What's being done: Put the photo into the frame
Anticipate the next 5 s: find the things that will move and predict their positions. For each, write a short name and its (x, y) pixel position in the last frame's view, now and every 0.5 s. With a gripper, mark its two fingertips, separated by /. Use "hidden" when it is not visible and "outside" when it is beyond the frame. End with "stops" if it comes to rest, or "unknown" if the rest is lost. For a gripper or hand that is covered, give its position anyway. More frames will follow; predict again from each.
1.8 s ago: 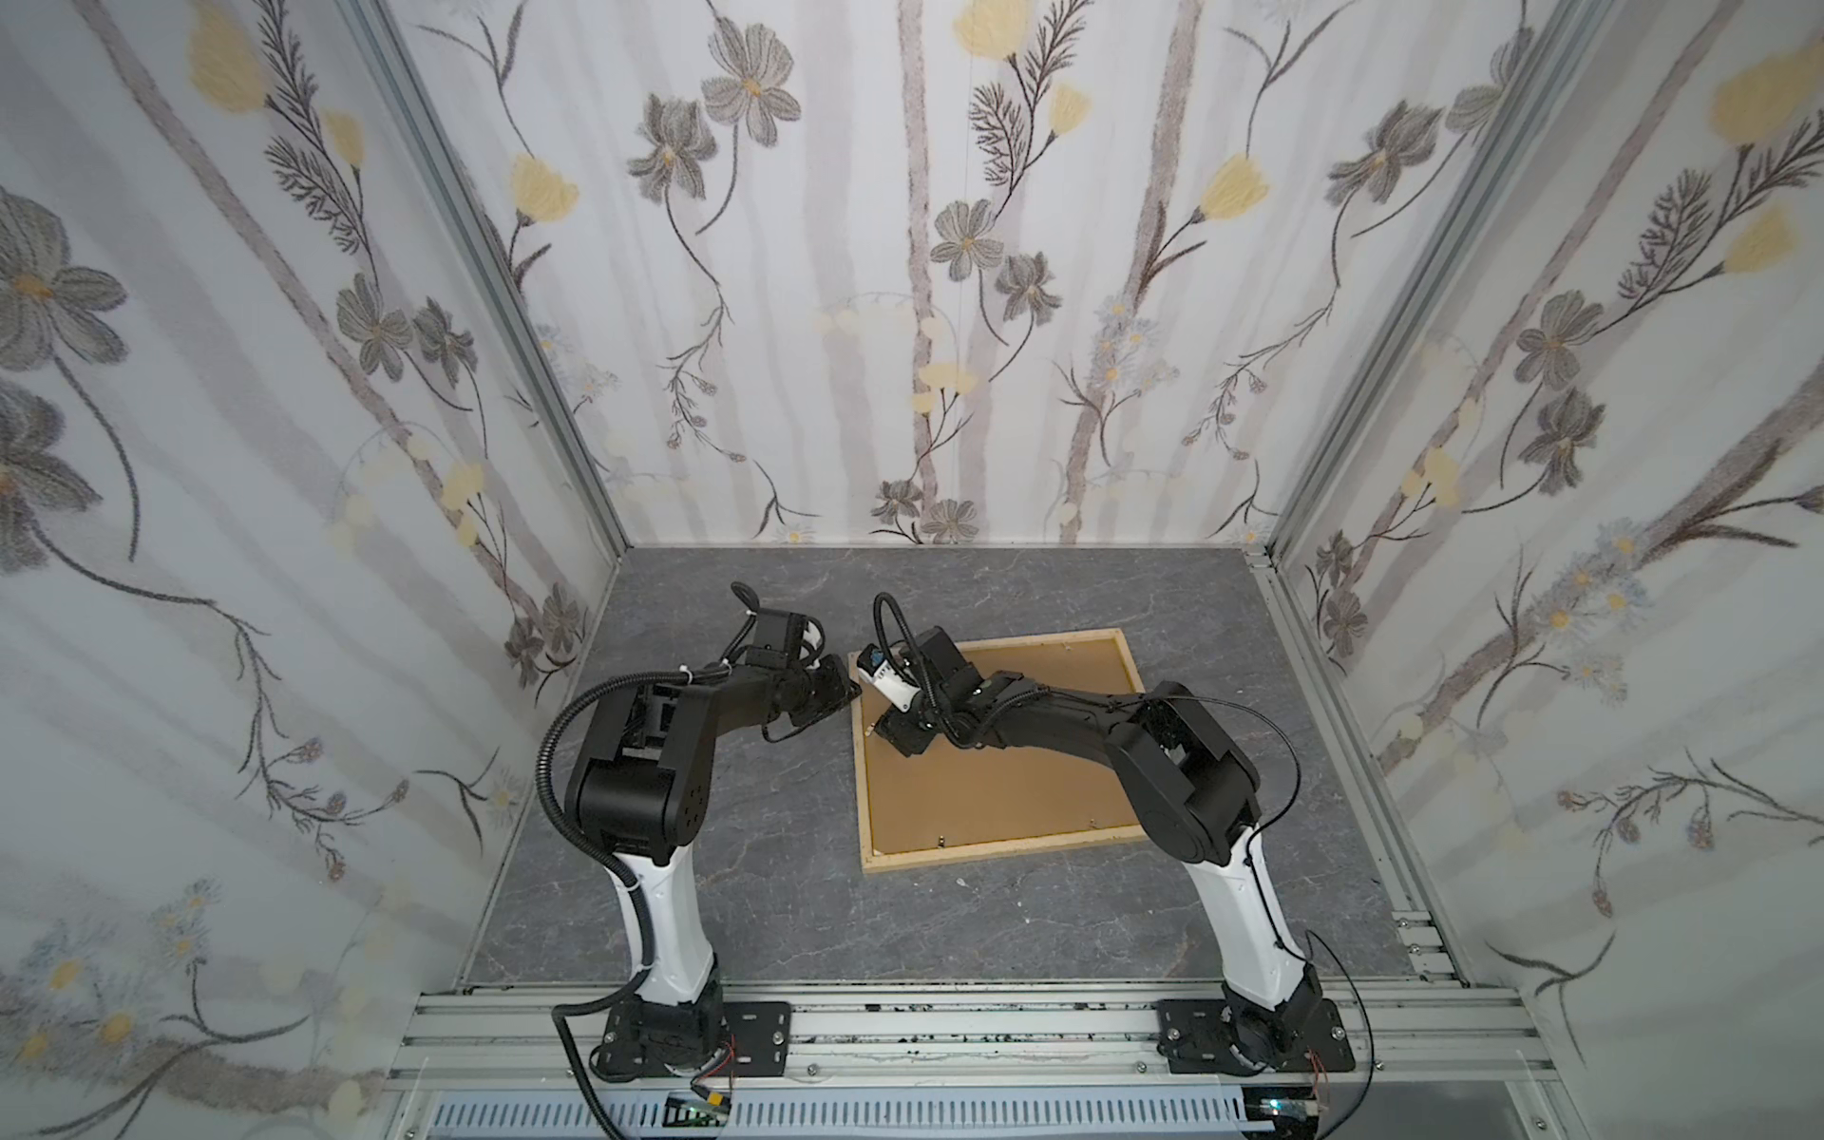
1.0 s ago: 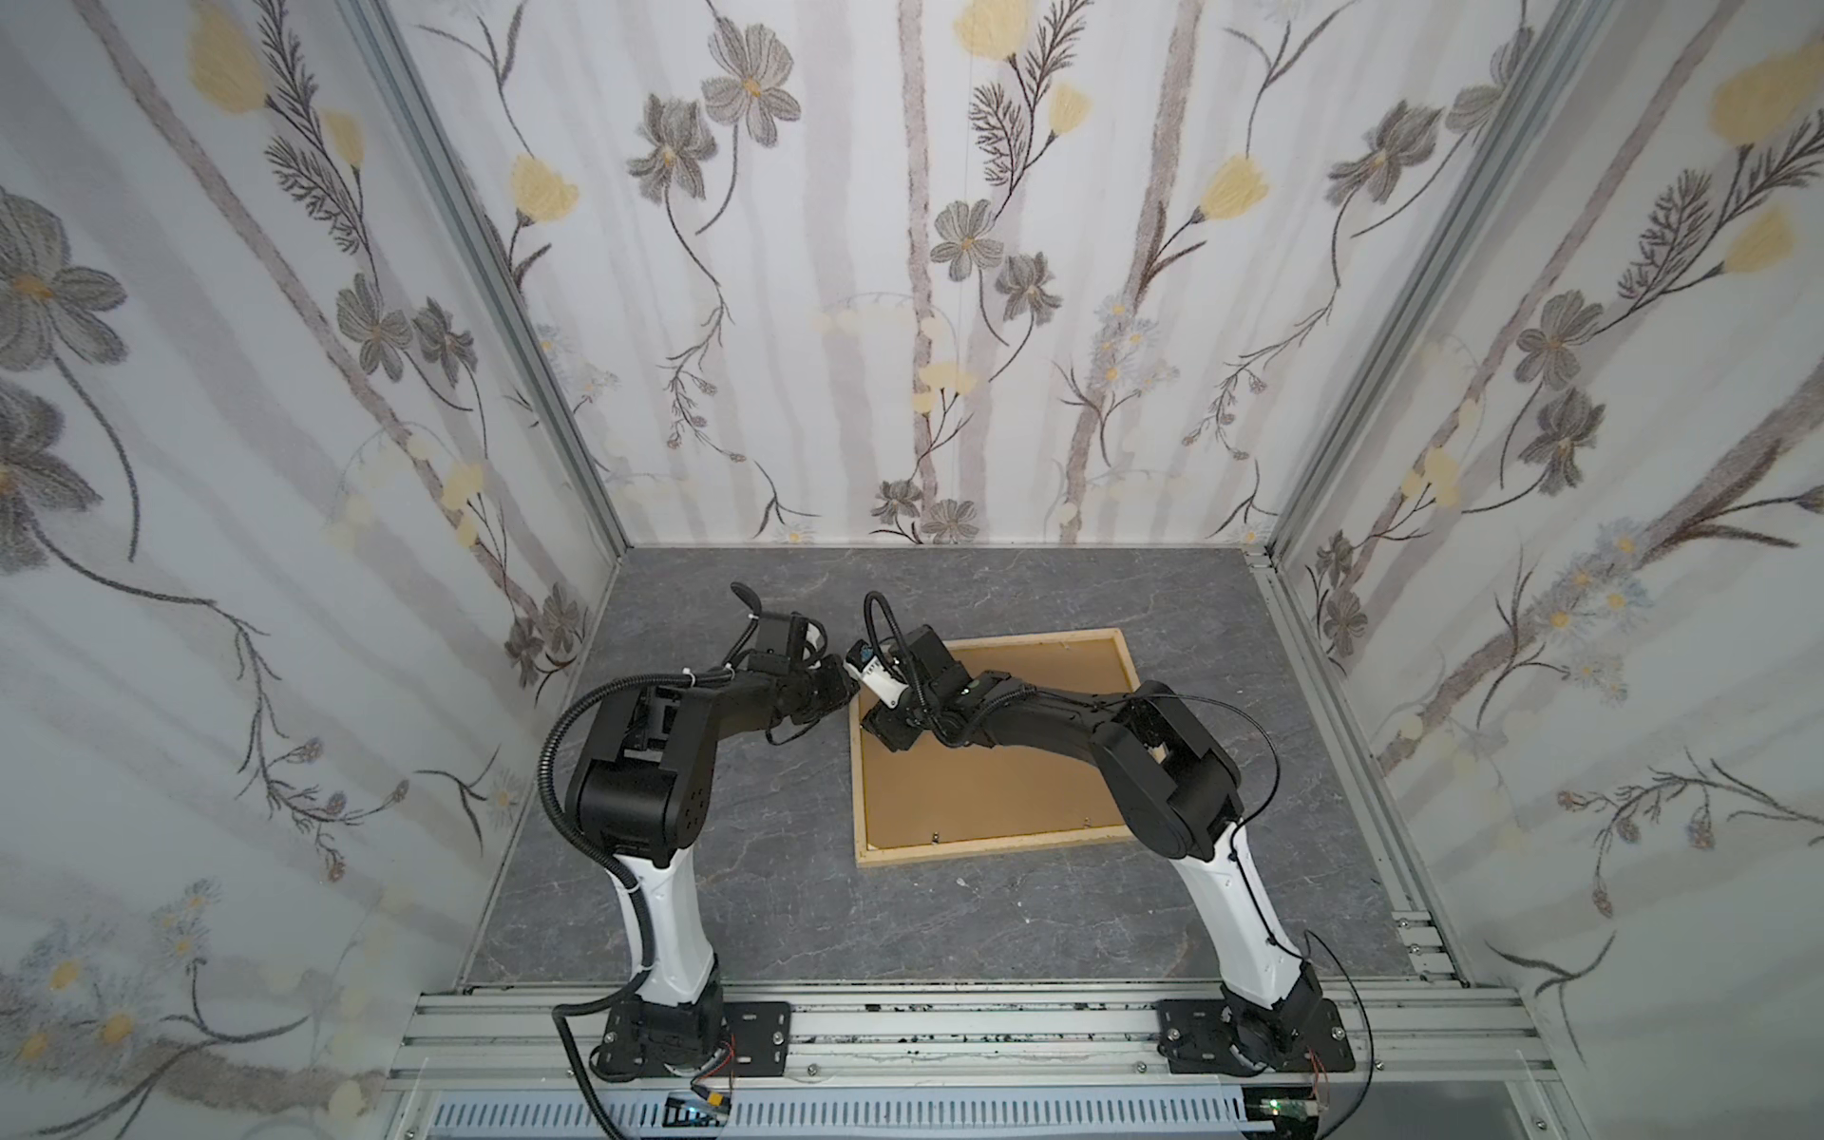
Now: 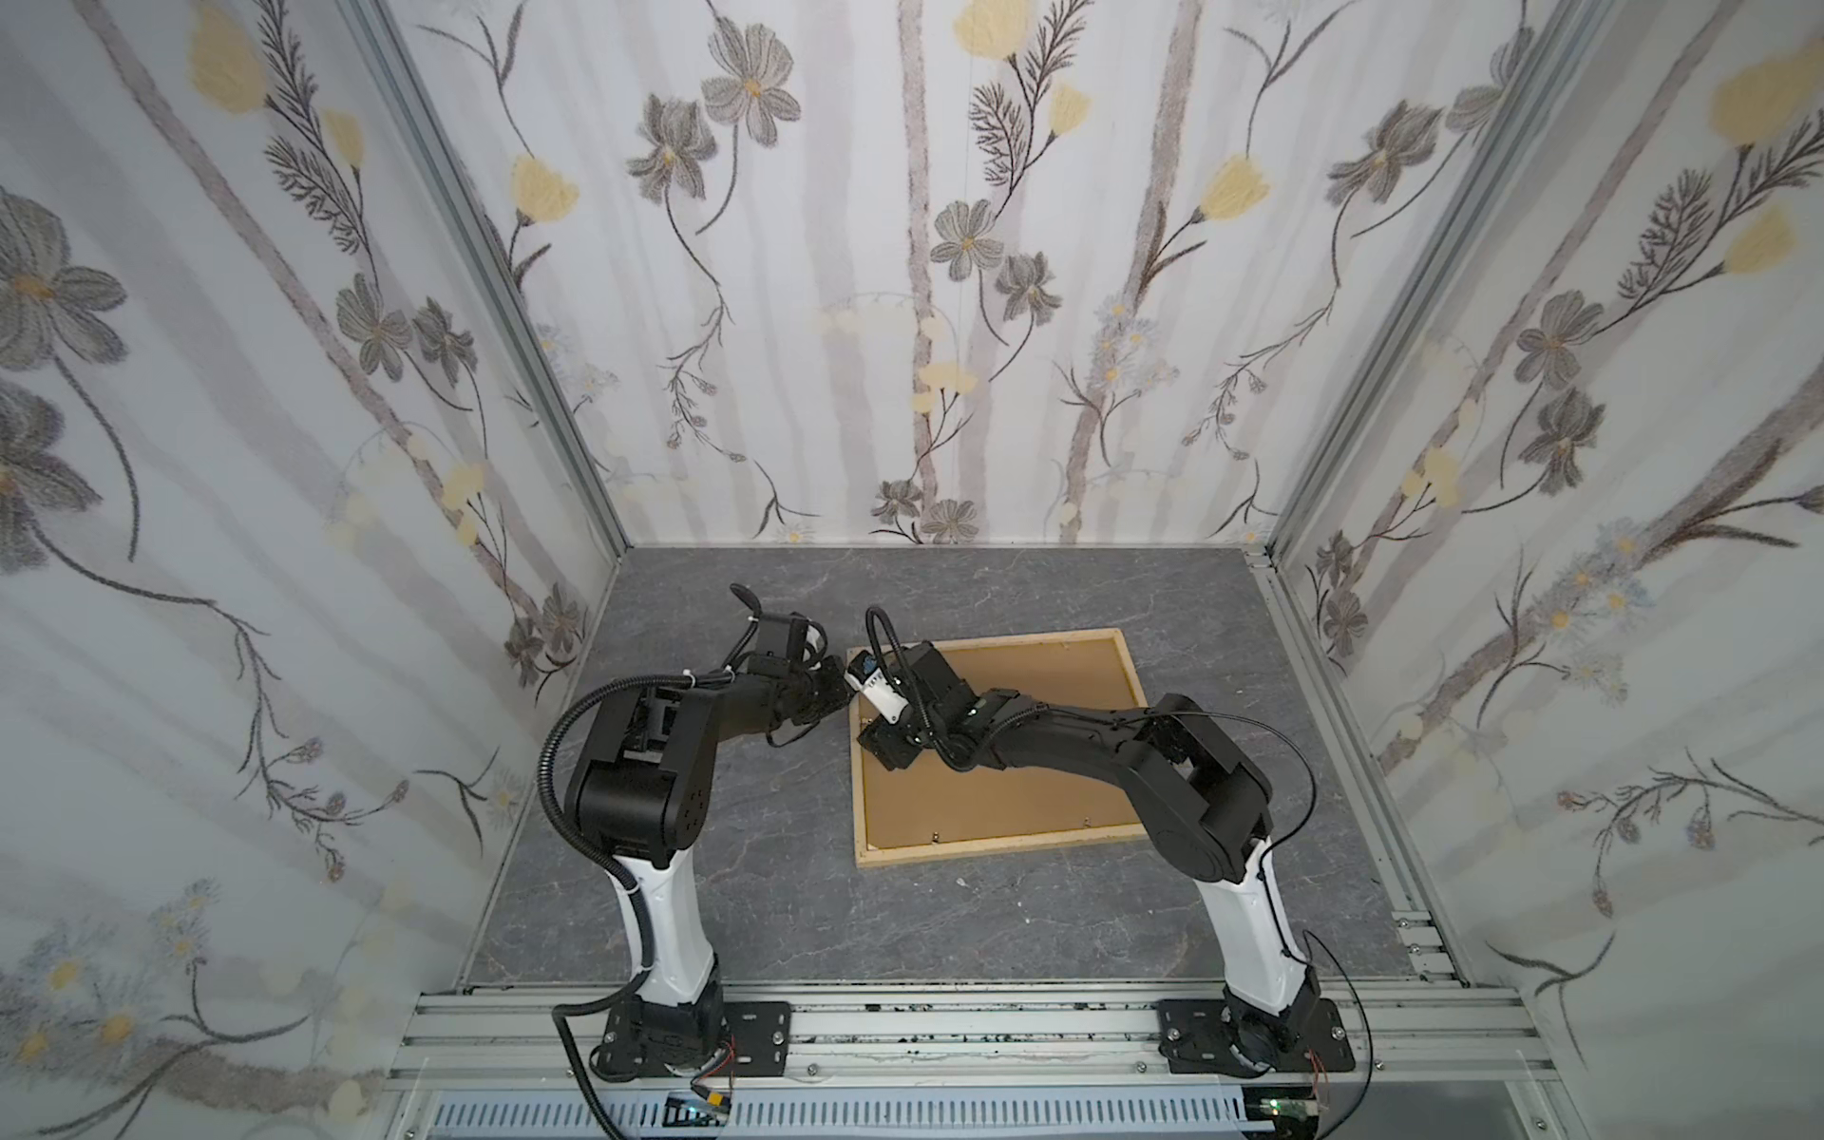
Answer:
wooden picture frame: (998, 741) (998, 741) (998, 741) (997, 741) (989, 736) (972, 716) (945, 705) (946, 716) (942, 727) (936, 739) (935, 741)
robot's left gripper: (852, 691)/(856, 689) (839, 698)/(856, 689) (861, 602)/(889, 591) (894, 600)/(923, 591) (882, 621)/(910, 613) (845, 657)/(871, 647) (821, 723)/(848, 711) (828, 758)/(855, 745) (825, 777)/(853, 763) (812, 786)/(849, 766) (783, 769)/(819, 740)
robot's right gripper: (861, 735)/(891, 703) (931, 689)/(989, 662) (1046, 747)/(1099, 762) (1069, 856)/(1128, 874) (1062, 818)/(1120, 838) (1050, 754)/(1106, 774) (1004, 686)/(1056, 699) (1001, 690)/(1054, 701) (998, 708)/(1052, 717) (985, 702)/(1045, 712) (924, 749)/(986, 732)

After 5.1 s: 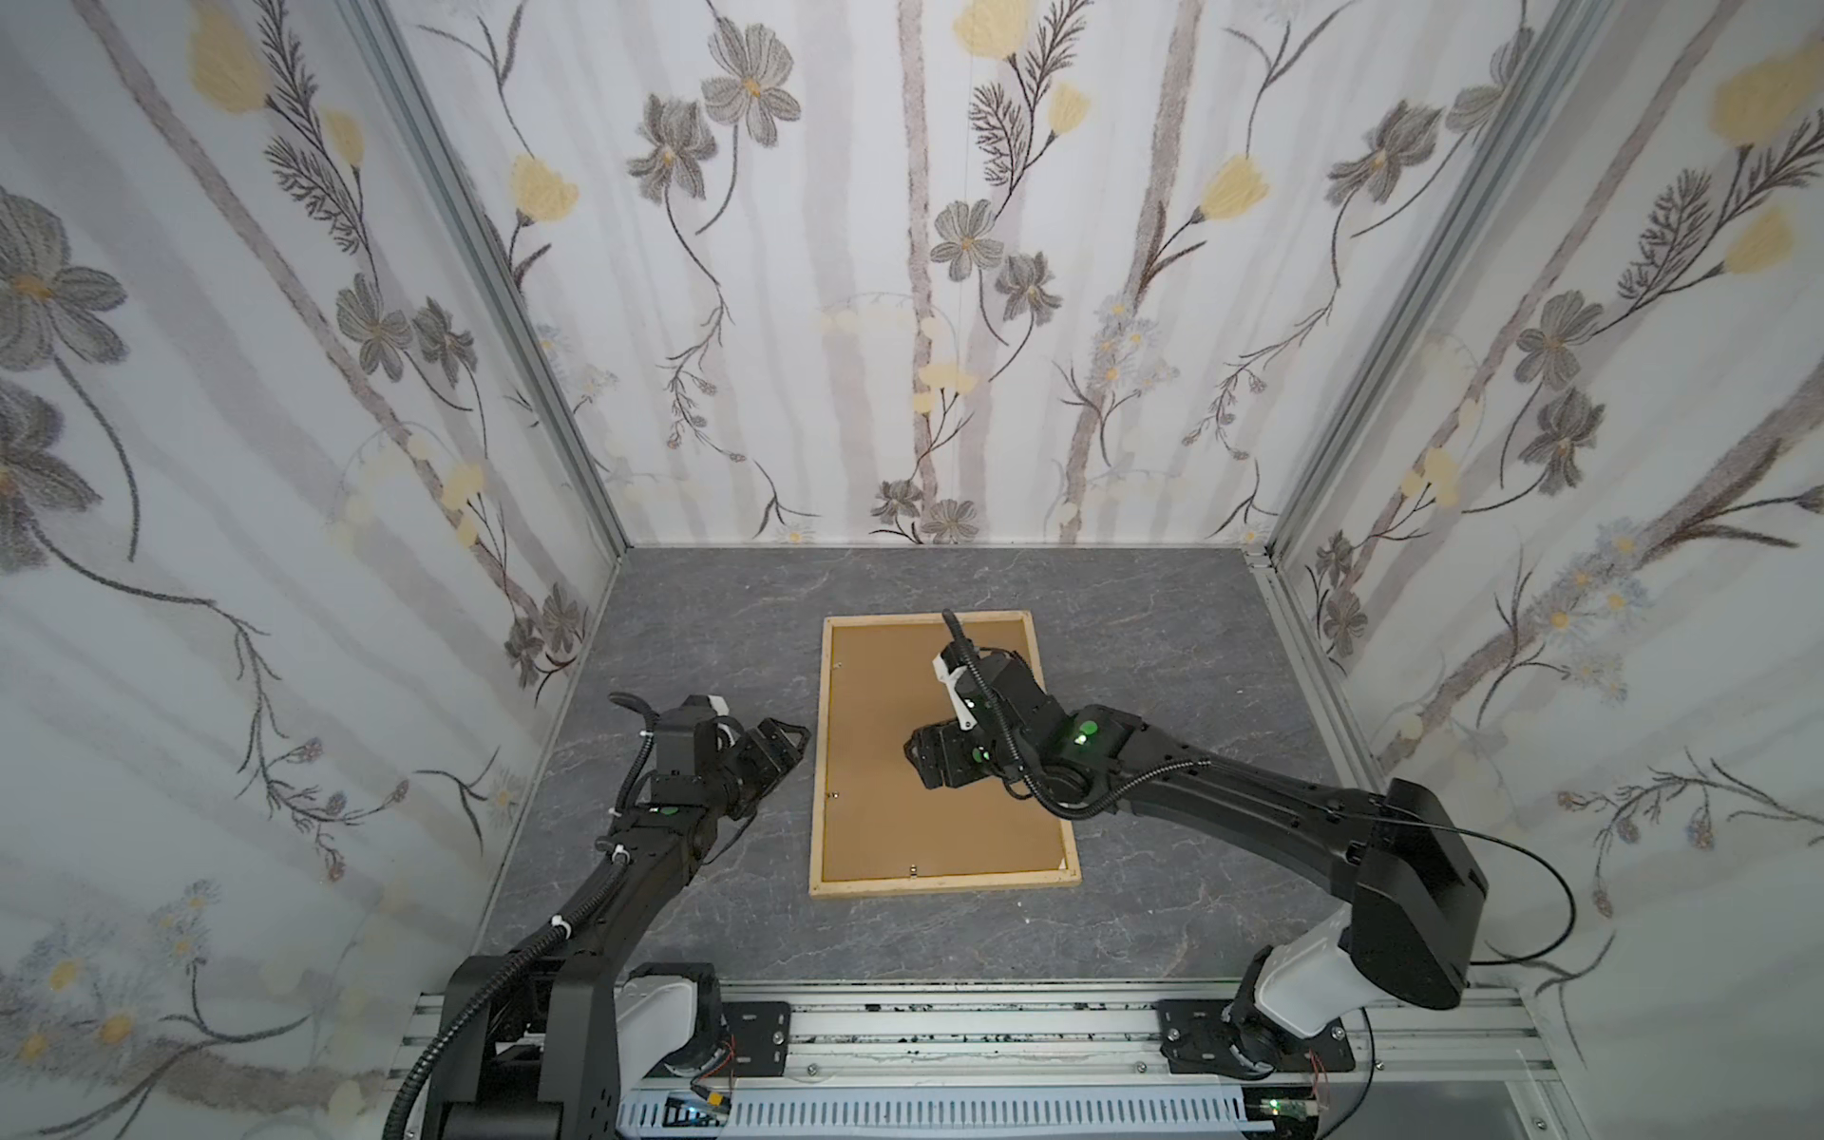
robot's left gripper: (775, 764)/(807, 732) (727, 764)/(748, 721) (719, 780)/(743, 737) (720, 782)/(745, 739) (723, 781)/(748, 739) (744, 782)/(771, 742) (782, 764)/(810, 728) (805, 752)/(832, 719) (818, 744)/(838, 718) (826, 731)/(830, 726) (824, 718)/(829, 713)
robot's right gripper: (906, 748)/(960, 732) (809, 804)/(854, 788) (806, 829)/(842, 817) (798, 841)/(819, 833) (822, 837)/(832, 834) (848, 845)/(870, 837) (860, 838)/(863, 837) (858, 835)/(861, 834) (852, 838)/(855, 837) (855, 838)/(858, 837) (825, 823)/(899, 789)

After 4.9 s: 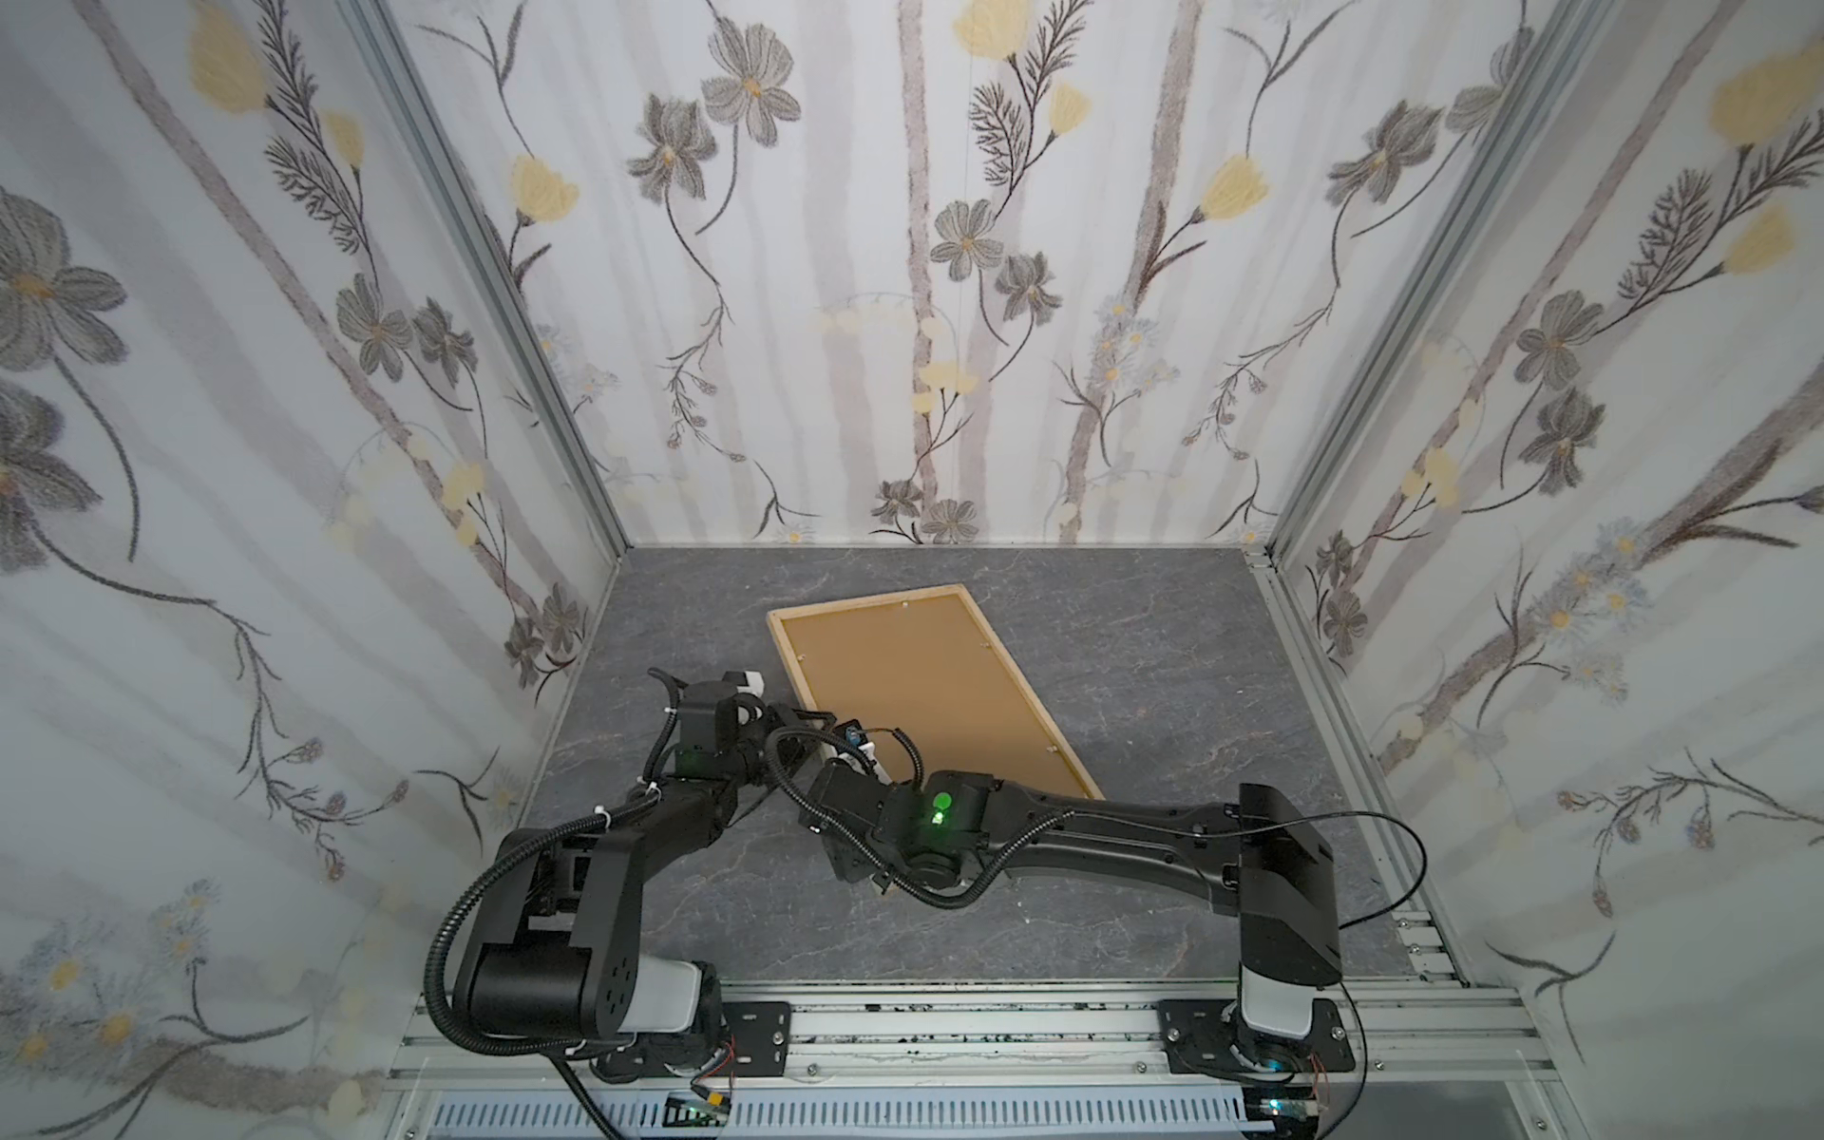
wooden picture frame: (923, 715) (909, 713) (895, 701) (892, 694) (895, 693) (895, 693) (889, 690) (893, 682) (905, 666) (939, 640) (989, 625)
robot's left gripper: (826, 722)/(830, 716) (818, 700)/(823, 694) (802, 674)/(807, 668) (800, 663)/(806, 656) (804, 663)/(810, 656) (805, 666)/(811, 659) (802, 664)/(808, 657) (805, 656)/(812, 647) (806, 647)/(833, 612) stops
robot's right gripper: (832, 830)/(884, 808) (892, 793)/(965, 758) (921, 803)/(988, 754) (879, 907)/(938, 824) (830, 888)/(891, 817) (844, 841)/(875, 806) (861, 819)/(869, 810) (870, 805)/(879, 794) (902, 774)/(913, 764) (964, 711)/(977, 703) (1067, 664)/(1078, 663)

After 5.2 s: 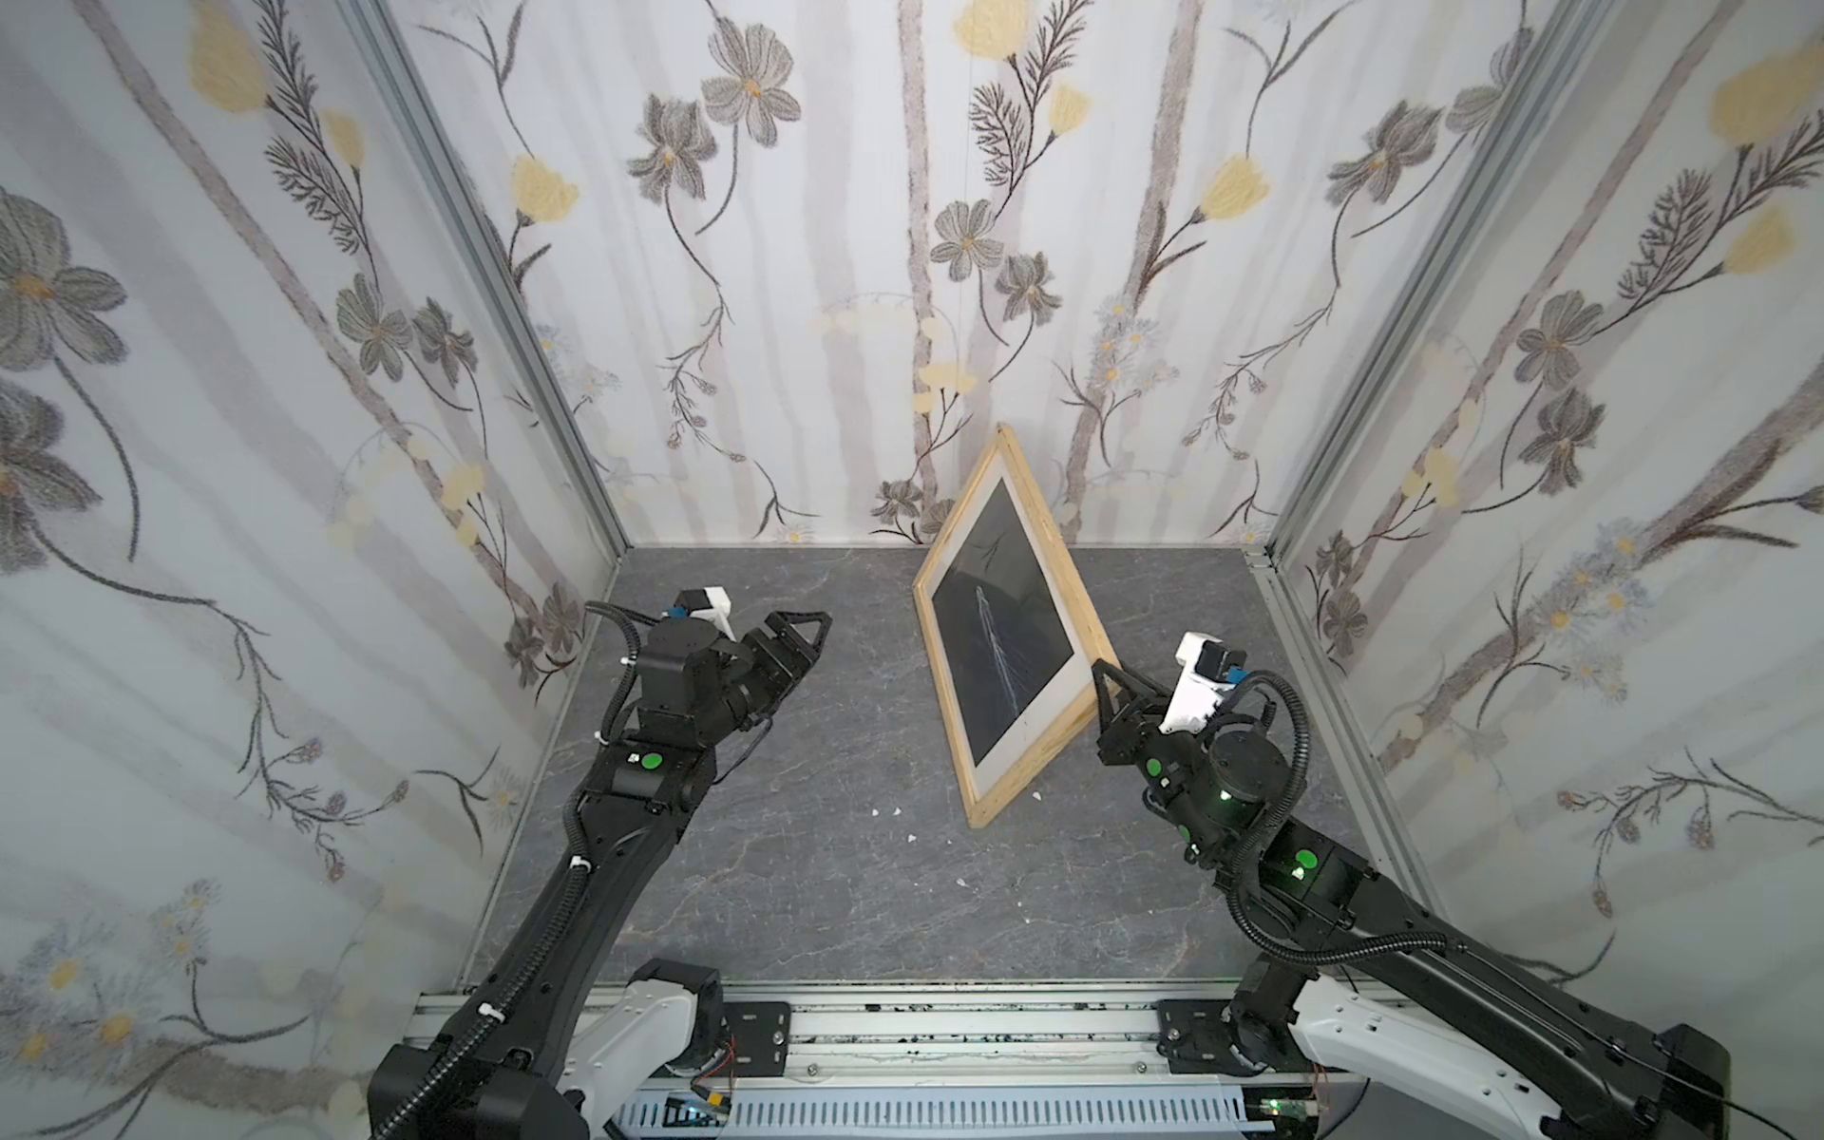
wooden picture frame: (1006, 624) (1016, 641) (1009, 652) (998, 658) (982, 656) (965, 665) (939, 677) (927, 686) (929, 687) (935, 690) (951, 705)
robot's left gripper: (797, 653)/(828, 618) (798, 665)/(829, 629) (799, 687)/(831, 651) (801, 711)/(833, 675) (803, 719)/(835, 683) stops
robot's right gripper: (1098, 664)/(1108, 665) (1141, 691)/(1147, 694) (1139, 716)/(1143, 722) (1124, 736)/(1127, 742) (1103, 741)/(1106, 747) (1085, 757)/(1087, 763) (1058, 776)/(1060, 782) (1051, 790)/(1053, 795) (1054, 788)/(1058, 794) (1064, 789)/(1070, 798) (1067, 795)/(1093, 823)

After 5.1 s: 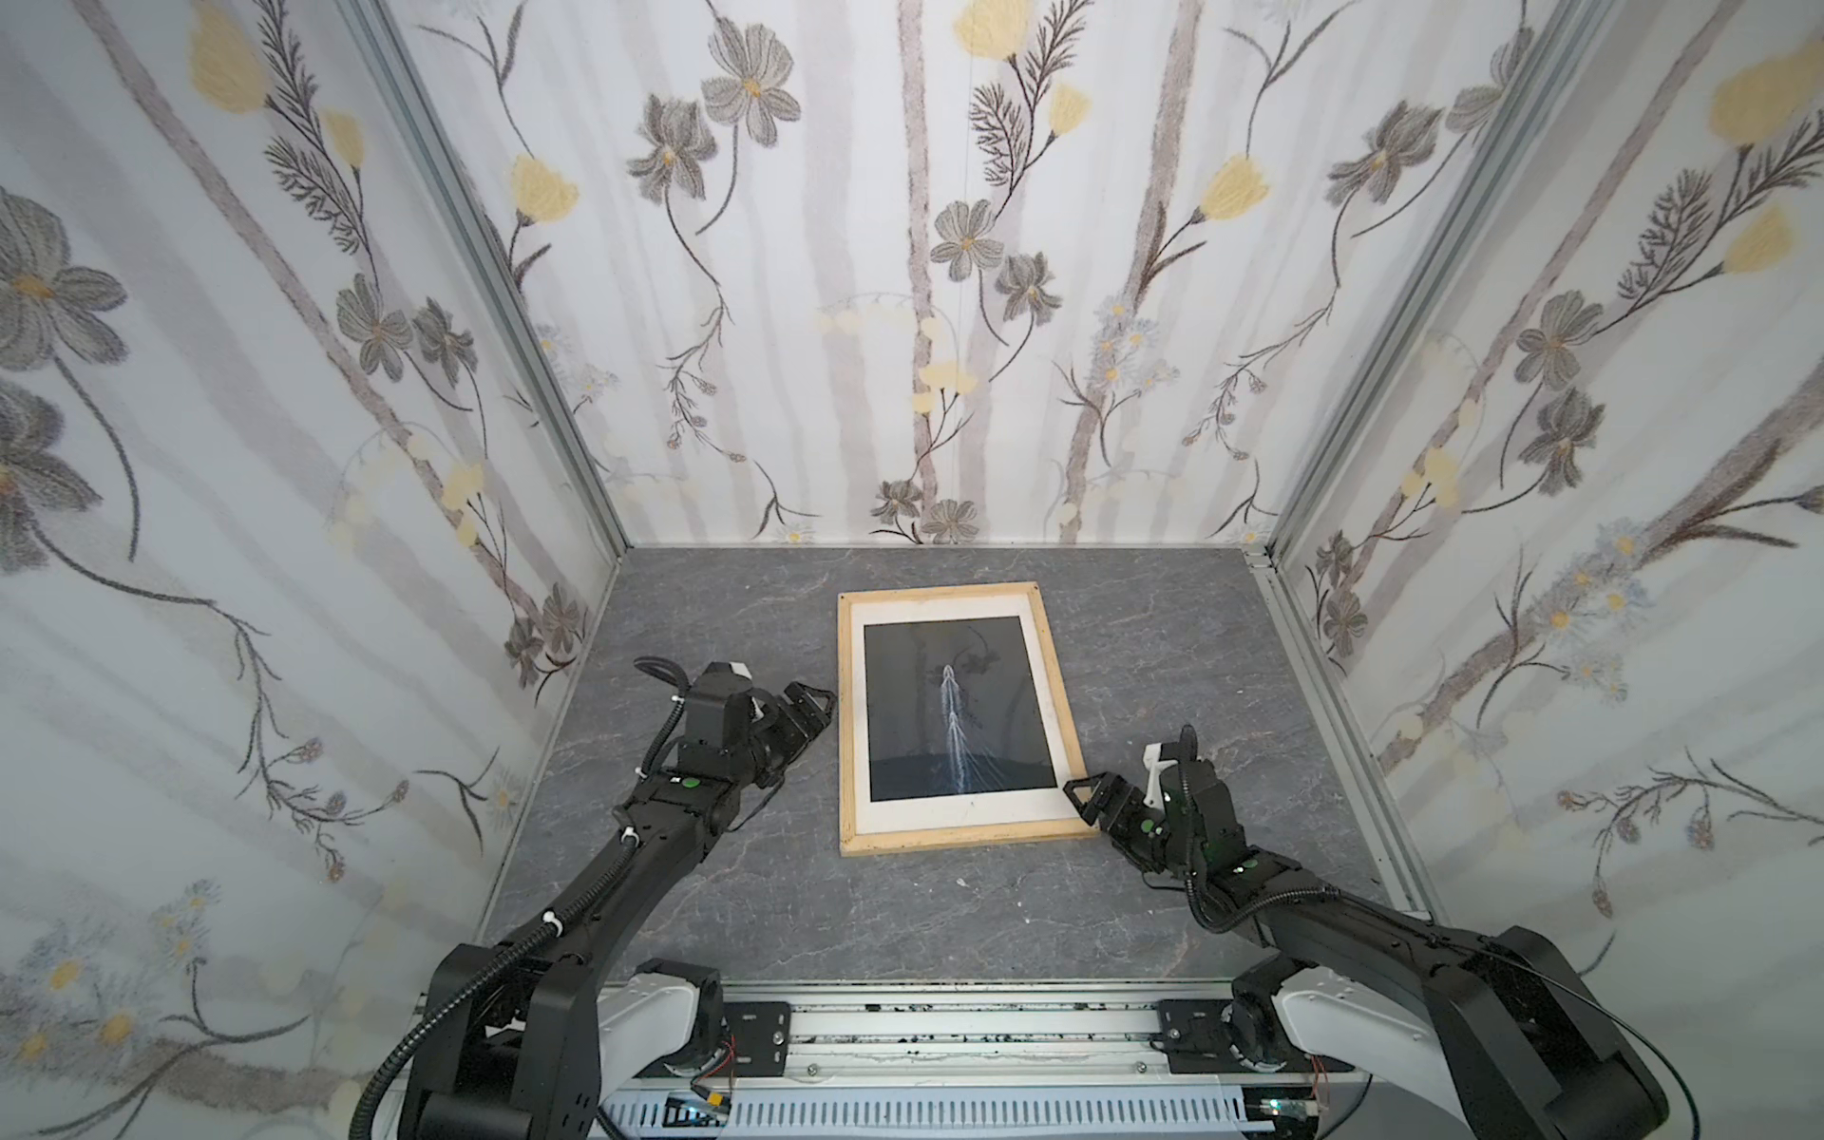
wooden picture frame: (955, 710) (955, 710) (955, 710) (951, 711) (941, 718) (931, 731) (929, 739) stops
robot's left gripper: (798, 732)/(834, 696) (795, 729)/(836, 694) (823, 755)/(867, 723) (841, 751)/(886, 722) (828, 761)/(875, 731) (818, 780)/(866, 751) (816, 784)/(866, 756) (817, 788)/(866, 760) (815, 791)/(869, 760) (815, 766)/(870, 737) (767, 729)/(830, 701)
robot's right gripper: (1068, 787)/(1101, 818) (1061, 744)/(1114, 765) (1041, 767)/(1097, 777) (1031, 770)/(1080, 777) (1014, 786)/(1062, 790) (1008, 802)/(1056, 806) (1005, 815)/(1054, 818) (1007, 819)/(1057, 823) (1003, 821)/(1060, 825) (1005, 795)/(1063, 798) (1050, 711)/(1111, 720)

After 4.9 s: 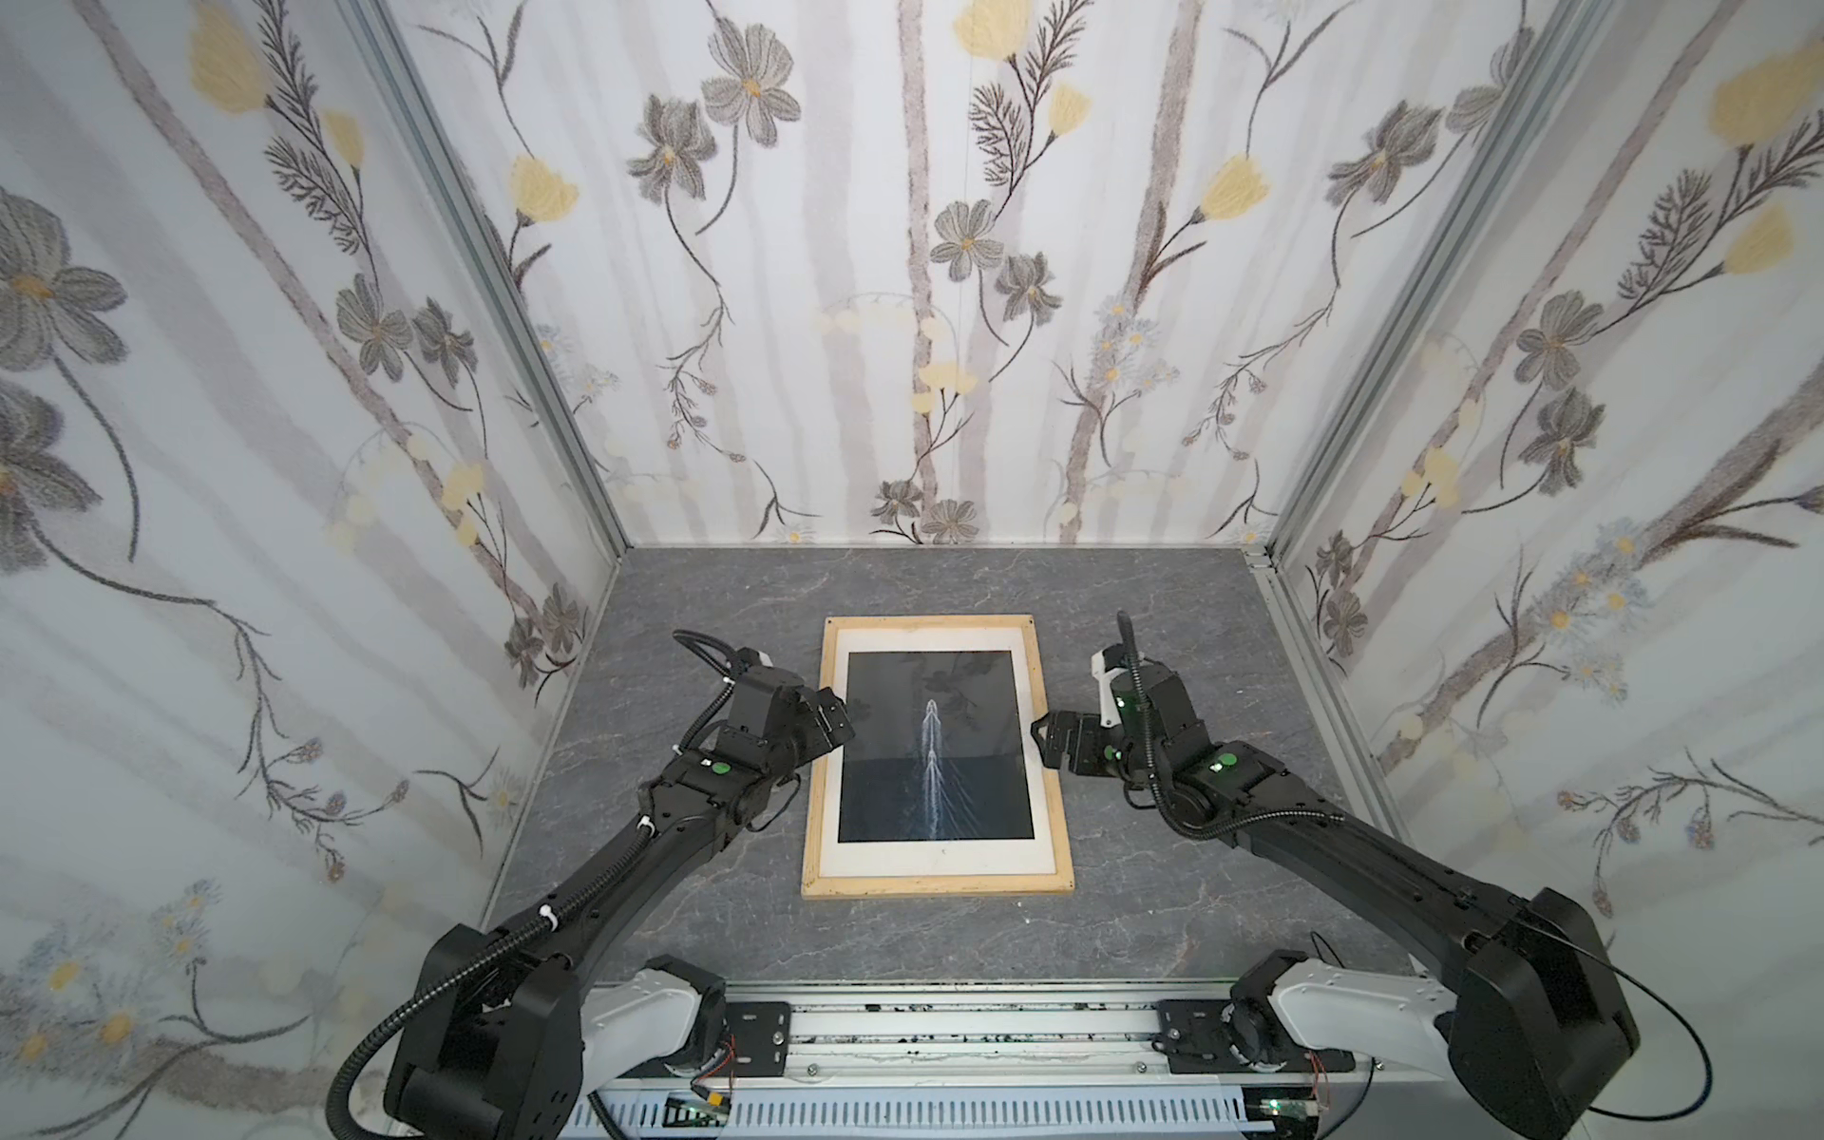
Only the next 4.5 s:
robot's left gripper: (782, 734)/(843, 706) (711, 728)/(779, 698) (665, 723)/(740, 695) (642, 751)/(719, 721) (652, 765)/(725, 741) (637, 784)/(710, 757) (614, 788)/(687, 749) (622, 762)/(694, 727) (610, 751)/(680, 713) (601, 742)/(670, 701)
robot's right gripper: (1036, 726)/(1097, 731) (1116, 699)/(1182, 713) (1196, 715)/(1264, 741) (1222, 735)/(1299, 767) (1220, 756)/(1298, 787) (1228, 761)/(1307, 789) (1208, 731)/(1284, 751) (1210, 703)/(1284, 725) (1209, 684)/(1281, 709) (1218, 684)/(1290, 710)

